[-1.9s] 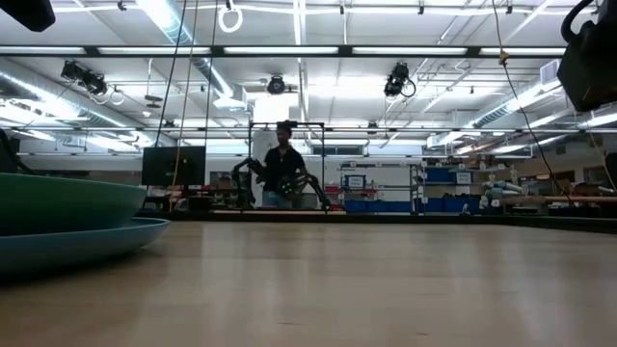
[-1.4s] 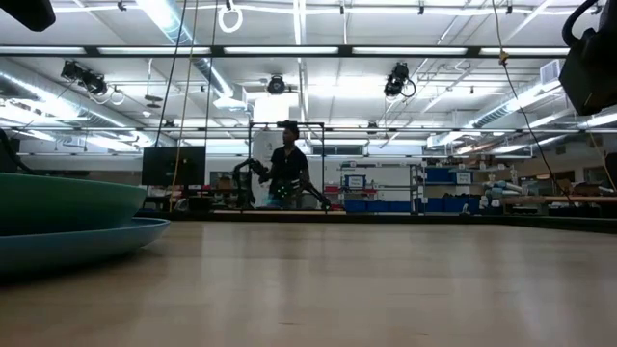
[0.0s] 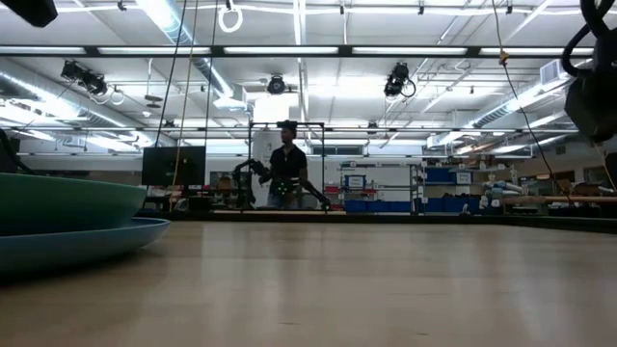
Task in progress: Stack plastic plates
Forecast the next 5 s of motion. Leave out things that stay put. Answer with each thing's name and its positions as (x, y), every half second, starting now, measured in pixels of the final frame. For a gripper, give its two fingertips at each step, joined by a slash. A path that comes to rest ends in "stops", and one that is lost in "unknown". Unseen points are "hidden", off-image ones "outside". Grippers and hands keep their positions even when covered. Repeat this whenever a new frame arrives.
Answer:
translucent green plastic plate: hidden (603, 218) (481, 171) (375, 123) (292, 73) (202, 35) (78, 59) (34, 87) (28, 88) (31, 97) (31, 95)
robot's left gripper: (44, 21)/outside (163, 2)/outside (76, 29)/outside outside outside outside outside outside outside outside outside
robot's right gripper: outside outside (545, 178)/(545, 179) (417, 120)/(417, 120) (351, 78)/(351, 78) (302, 73)/(302, 74) (166, 87)/(166, 87) (85, 101)/(85, 101) (77, 98)/(77, 99) (119, 100)/(119, 100) (128, 97)/(128, 97)

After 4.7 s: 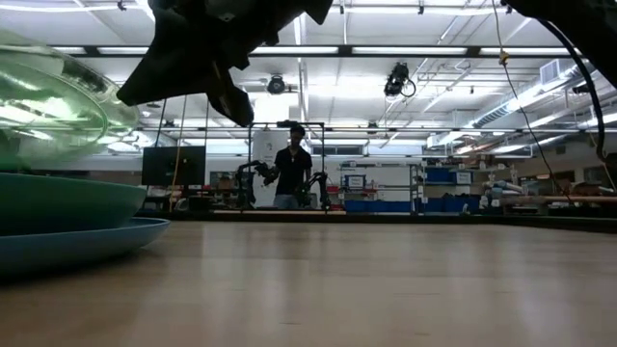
translucent green plastic plate: (34, 101) (29, 92) (10, 82) (12, 116) (12, 140) hidden hidden hidden hidden hidden hidden
robot's left gripper: outside outside outside outside outside outside outside outside (62, 26)/(60, 24) (137, 61)/(137, 61) (133, 59)/(132, 58)
robot's right gripper: (126, 96)/(126, 96) (124, 99)/(125, 99) (78, 90)/(79, 90) (68, 117)/(69, 118) (61, 112)/(73, 124) (95, 106)/(105, 124) (249, 112)/(254, 117) (306, 64)/(308, 68) (358, 48)/(358, 48) (371, 51)/(371, 51) (400, 32)/(400, 33)

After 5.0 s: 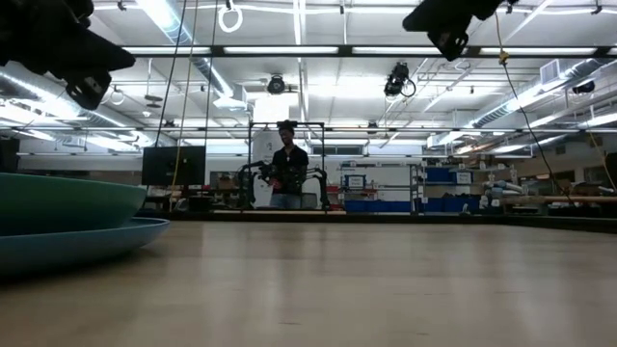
robot's left gripper: (133, 59)/(132, 58) (127, 75)/(126, 74) (127, 81)/(127, 81) (127, 82)/(127, 82) (131, 87)/(131, 86) stops
robot's right gripper: (400, 32)/(400, 33) (431, 50)/(430, 51) (455, 52)/(455, 53) (484, 28)/(483, 29) (477, 64)/(477, 65) (476, 93)/(475, 94) stops

